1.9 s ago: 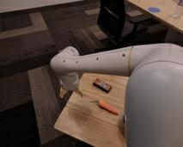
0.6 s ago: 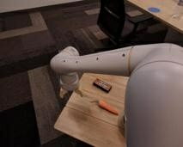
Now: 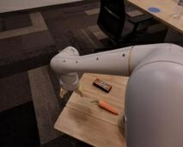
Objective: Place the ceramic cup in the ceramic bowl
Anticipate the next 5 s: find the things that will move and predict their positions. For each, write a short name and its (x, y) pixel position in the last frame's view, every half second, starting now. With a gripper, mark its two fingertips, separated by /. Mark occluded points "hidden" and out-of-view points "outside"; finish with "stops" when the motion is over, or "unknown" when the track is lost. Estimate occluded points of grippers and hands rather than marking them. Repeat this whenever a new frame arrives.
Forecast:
robot's right gripper: (65, 97)/(83, 95) (65, 97)/(83, 95) (65, 97)/(83, 95) (65, 96)/(83, 95) (65, 96)/(83, 95) (65, 96)/(83, 95) (68, 96)/(86, 95) (83, 95)/(102, 96) (103, 95)/(122, 99) (114, 96)/(133, 100) (120, 95)/(138, 99)

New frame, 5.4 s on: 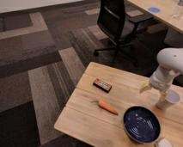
white cup: (168, 99) (168, 99) (168, 99) (169, 99) (169, 99) (168, 97) (163, 90) (154, 94) (152, 101) (148, 106) (151, 104)
dark blue ceramic bowl: (142, 125) (142, 125) (142, 125) (142, 125) (142, 125) (142, 125) (142, 125) (142, 125) (142, 125) (142, 125) (146, 120)
robot's right gripper: (141, 92)/(160, 98) (153, 87)/(173, 94) (158, 90)/(179, 98) (159, 91)/(179, 98) (157, 93)/(174, 99) (161, 94)/(163, 94) (158, 86)/(159, 86) (147, 91)/(149, 91) (147, 97)/(149, 96) (142, 101)/(143, 100) (140, 106)/(141, 106)

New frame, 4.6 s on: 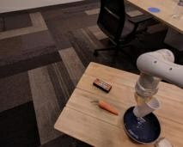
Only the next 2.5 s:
white cup: (147, 107) (152, 103) (157, 99) (158, 97) (155, 102) (156, 103)
dark blue ceramic bowl: (142, 125) (146, 119) (151, 114) (155, 110) stops
robot's right gripper: (140, 102)/(142, 102) (141, 106)/(143, 105) (149, 99)/(151, 98) (149, 93)/(150, 93) (146, 99)/(148, 99) (140, 100)/(159, 98)

